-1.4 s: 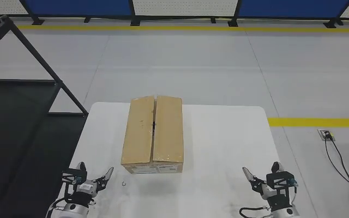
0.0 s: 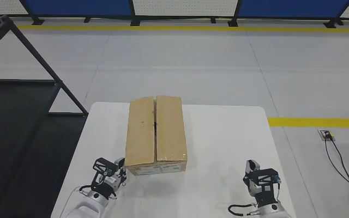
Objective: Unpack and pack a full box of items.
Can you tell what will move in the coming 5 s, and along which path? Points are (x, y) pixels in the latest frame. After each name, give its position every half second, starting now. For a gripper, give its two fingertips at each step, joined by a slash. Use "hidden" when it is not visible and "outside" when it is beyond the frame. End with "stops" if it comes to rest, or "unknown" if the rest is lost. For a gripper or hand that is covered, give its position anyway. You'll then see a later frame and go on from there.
brown cardboard box: (156, 137) (163, 137) (168, 137) (170, 136) (170, 136) (170, 136) (170, 136) (170, 136) (171, 137) stops
robot's left gripper: (125, 158)/(126, 159) (141, 163)/(141, 163) (158, 168)/(158, 169) (160, 165)/(161, 165) (95, 145)/(100, 146) (76, 147)/(110, 154) (64, 122)/(99, 121) (72, 121)/(105, 121) (95, 104)/(125, 114) (109, 104)/(134, 118) (111, 109)/(136, 126)
robot's right gripper: (245, 161)/(246, 161) (247, 162)/(247, 162) (249, 162)/(250, 162) (250, 160)/(250, 160) (235, 162)/(241, 159) (221, 177)/(254, 159) (201, 164)/(231, 148) (201, 166)/(229, 148) (208, 167)/(236, 151) (213, 168)/(242, 153) (217, 163)/(246, 150)

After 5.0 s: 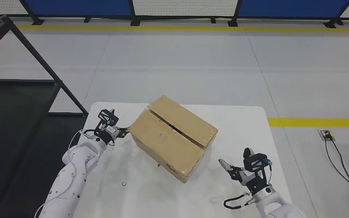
brown cardboard box: (173, 138) (177, 139) (181, 140) (183, 140) (183, 140) (185, 140) (187, 139) (189, 139) stops
robot's left gripper: (111, 109)/(136, 126) (113, 120)/(137, 139) (120, 126)/(143, 147) (110, 121)/(136, 138) (121, 126)/(144, 146) (130, 129)/(151, 152) (134, 129)/(155, 154) (97, 115)/(124, 131) (102, 110)/(128, 126) (114, 107)/(133, 125) (125, 105)/(143, 124)
robot's right gripper: (217, 163)/(246, 150) (219, 161)/(248, 150) (219, 161)/(249, 150) (221, 159)/(251, 149) (222, 163)/(249, 149) (220, 164)/(246, 149) (222, 164)/(247, 149) (220, 164)/(247, 148) (223, 168)/(252, 153) (221, 167)/(252, 151) (226, 170)/(258, 155)

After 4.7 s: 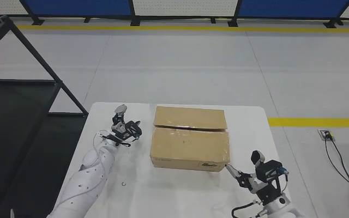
robot's left gripper: (121, 104)/(140, 122) (128, 105)/(143, 125) (130, 101)/(149, 121) (134, 102)/(153, 123) (130, 98)/(151, 117) (121, 103)/(144, 120) (131, 103)/(151, 122) (134, 99)/(153, 118) (122, 94)/(147, 109) (111, 98)/(140, 109) (96, 106)/(129, 111)
robot's right gripper: (223, 168)/(255, 152) (224, 170)/(256, 156) (224, 172)/(257, 159) (223, 172)/(256, 158) (223, 174)/(257, 160) (222, 172)/(255, 157) (221, 171)/(255, 156) (225, 173)/(259, 159) (224, 173)/(258, 159) stops

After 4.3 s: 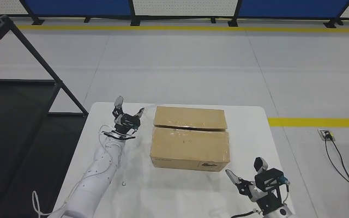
robot's left gripper: (117, 96)/(144, 109) (101, 103)/(133, 109) (89, 111)/(122, 114) (76, 121)/(110, 121) (59, 133)/(96, 131) (50, 147)/(87, 142) (46, 155)/(83, 148) (58, 147)/(96, 145) (65, 135)/(105, 138) (81, 130)/(116, 143) (89, 130)/(121, 145)
robot's right gripper: (223, 174)/(258, 159) (222, 174)/(257, 159) (220, 174)/(254, 157) (215, 170)/(248, 151) (211, 165)/(243, 144) (209, 164)/(241, 142) (206, 163)/(238, 140) (206, 165)/(238, 141) (209, 164)/(235, 137) (224, 160)/(238, 132) (224, 160)/(237, 132)

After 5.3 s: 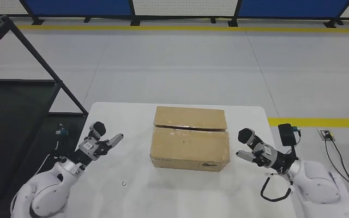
brown cardboard box: (190, 139) (190, 139) (190, 139) (190, 139) (190, 139) (190, 139) (190, 139) (190, 141) (189, 145) (189, 148) (189, 150)
robot's left gripper: (100, 124)/(123, 136) (110, 131)/(118, 138) (120, 132)/(119, 129) (124, 140)/(118, 134) (124, 140)/(118, 134) (124, 140)/(118, 134) (126, 136)/(120, 131) (126, 133)/(120, 129) (142, 151)/(138, 151) (152, 161)/(155, 161) (152, 160)/(155, 159)
robot's right gripper: (238, 156)/(240, 132) (248, 155)/(245, 133) (239, 145)/(236, 130) (234, 136)/(234, 130) (232, 143)/(228, 136) (233, 146)/(227, 137) (233, 146)/(227, 137) (230, 159)/(219, 145) (228, 185)/(219, 165) (227, 187)/(217, 168) (240, 162)/(225, 153)

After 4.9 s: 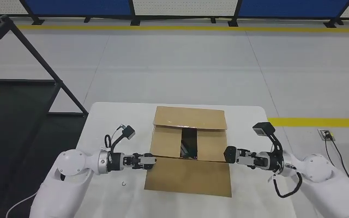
brown cardboard box: (189, 150) (189, 150) (189, 150) (189, 149) (189, 147) (190, 145) (191, 142) (192, 139) (192, 142) (190, 146) (188, 146)
robot's right gripper: (240, 162)/(225, 153) (226, 131)/(219, 145) (218, 113)/(216, 133) (218, 95)/(212, 114) (216, 93)/(210, 112) (209, 78)/(210, 100) (197, 85)/(205, 106) (199, 75)/(202, 96) (200, 76)/(207, 97) (193, 83)/(203, 104) (190, 79)/(195, 99)

